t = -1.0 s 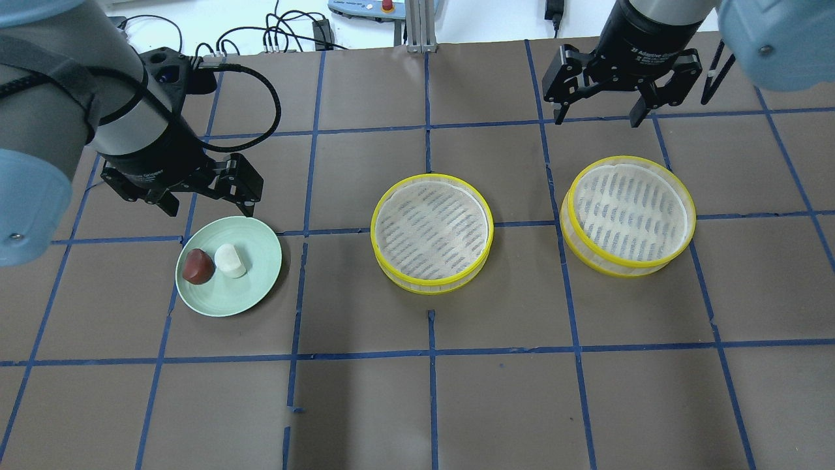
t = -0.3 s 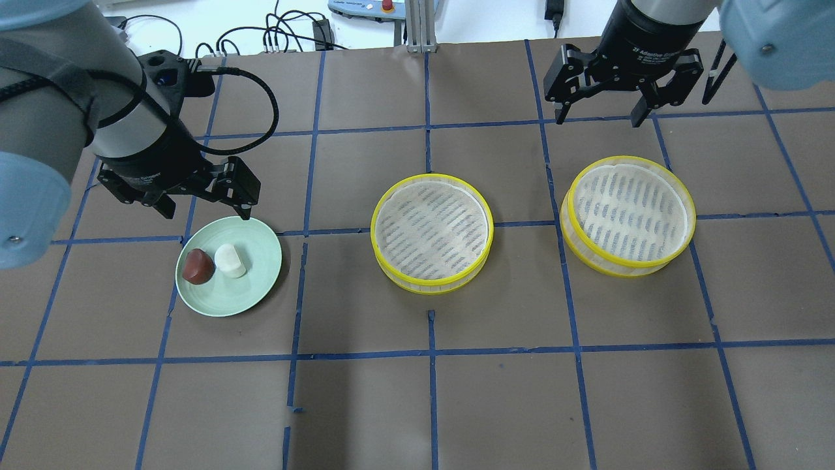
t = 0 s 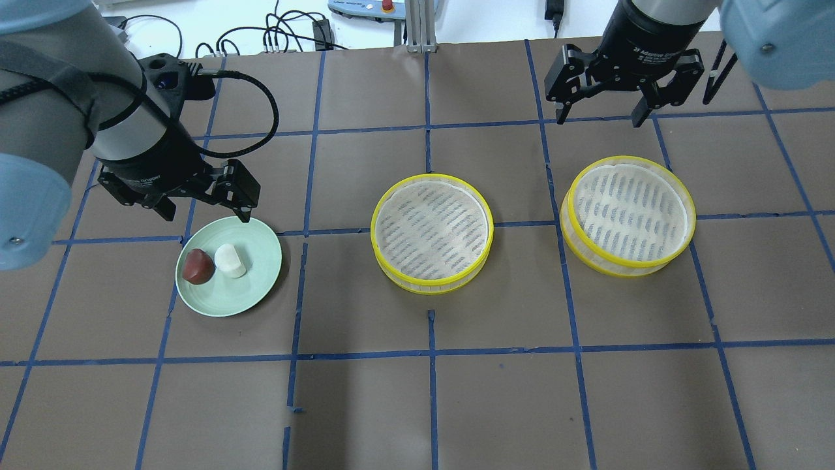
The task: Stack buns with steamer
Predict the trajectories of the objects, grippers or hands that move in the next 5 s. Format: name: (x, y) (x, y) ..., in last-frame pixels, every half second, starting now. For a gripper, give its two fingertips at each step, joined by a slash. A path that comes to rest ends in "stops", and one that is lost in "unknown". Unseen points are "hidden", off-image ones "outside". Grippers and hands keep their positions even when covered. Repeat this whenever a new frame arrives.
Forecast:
white bun: (230, 261) (230, 261) (230, 261) (230, 261) (230, 261) (230, 261) (230, 251) (259, 225) (336, 209) (401, 221) (412, 230)
yellow-rimmed steamer basket: (628, 215) (628, 215) (628, 215) (628, 215) (628, 215) (628, 215) (627, 217) (646, 205) (662, 196) (659, 198) (643, 196)
robot's left gripper: (175, 215)/(245, 216) (136, 219)/(201, 223) (151, 226)/(207, 229) (193, 246)/(241, 247) (207, 266)/(251, 266) (220, 276)/(246, 277) (225, 264)/(228, 264) (246, 232)/(249, 232) (331, 215)/(334, 214) (401, 227)/(404, 226) (398, 234)/(423, 224)
robot's right gripper: (562, 119)/(632, 122) (565, 119)/(634, 123) (599, 127)/(662, 131) (641, 162)/(694, 160) (655, 197)/(699, 193) (664, 210)/(697, 206) (674, 212)/(682, 211) (705, 195)/(709, 195) (723, 186)/(728, 186) (720, 189)/(725, 188) (711, 186)/(715, 186)

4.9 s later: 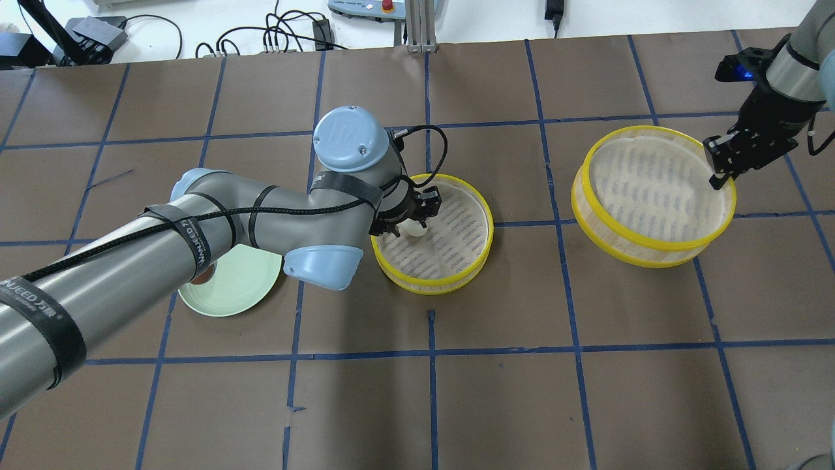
brown bun: (197, 266) (197, 266) (197, 266) (197, 266) (197, 266) (200, 268) (208, 268) (278, 239) (349, 211) (412, 195) (449, 216)
yellow-rimmed steamer basket: (654, 196) (568, 195) (483, 194) (435, 200) (432, 213) stops
robot's left gripper: (401, 233)/(420, 226) (355, 206)/(404, 196) (250, 200)/(298, 202) (195, 249)/(239, 251) (187, 268)/(230, 269) (194, 279)/(225, 280) (202, 271)/(207, 271) (214, 246)/(218, 245) (326, 184)/(331, 182) (417, 193)/(423, 191) (412, 202)/(453, 187)
robot's right gripper: (715, 187)/(719, 186) (645, 182)/(649, 181) (538, 184)/(543, 184) (495, 201)/(499, 201) (493, 214)/(497, 214) (490, 218)/(494, 218) (484, 212)/(503, 212) (522, 159)/(583, 164) (574, 142)/(647, 147) (572, 136)/(644, 140) (572, 136)/(643, 138)

